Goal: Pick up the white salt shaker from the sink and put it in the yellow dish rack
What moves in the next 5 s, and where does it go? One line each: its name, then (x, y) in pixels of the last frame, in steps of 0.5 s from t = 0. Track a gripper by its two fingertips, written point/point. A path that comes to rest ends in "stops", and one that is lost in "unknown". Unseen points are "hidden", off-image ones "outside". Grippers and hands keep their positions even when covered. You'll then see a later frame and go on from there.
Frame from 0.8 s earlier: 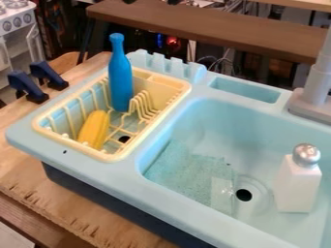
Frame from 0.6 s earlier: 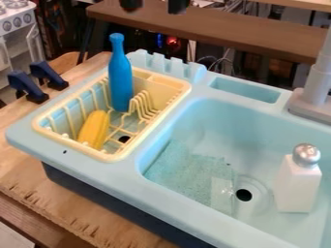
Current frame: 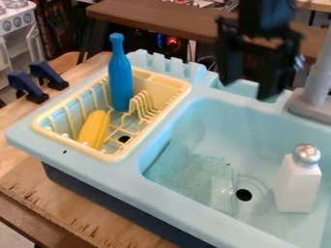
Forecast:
white salt shaker: (297, 180) (298, 180) (299, 177) (301, 174) (302, 171) (282, 138) (216, 92) (182, 74) (148, 76) (125, 98) (118, 100)
black robot gripper: (229, 83)/(265, 98) (250, 120)/(286, 142) (262, 132)/(296, 153) (273, 143)/(307, 165) (285, 155)/(318, 176) (262, 118)/(298, 137) (191, 78)/(224, 86) (155, 61)/(188, 68) (123, 64)/(153, 69) (100, 89)/(128, 95) (95, 93)/(122, 99)

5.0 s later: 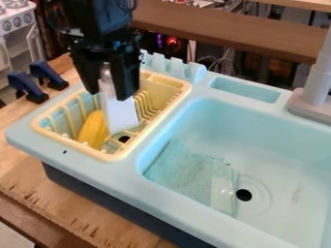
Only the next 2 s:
white salt shaker: (118, 100) (120, 107) (123, 114) (127, 118) (130, 117)
black robot gripper: (95, 93)/(122, 99) (98, 99)/(125, 104) (101, 106)/(129, 110) (109, 104)/(141, 109) (126, 70)/(159, 75)

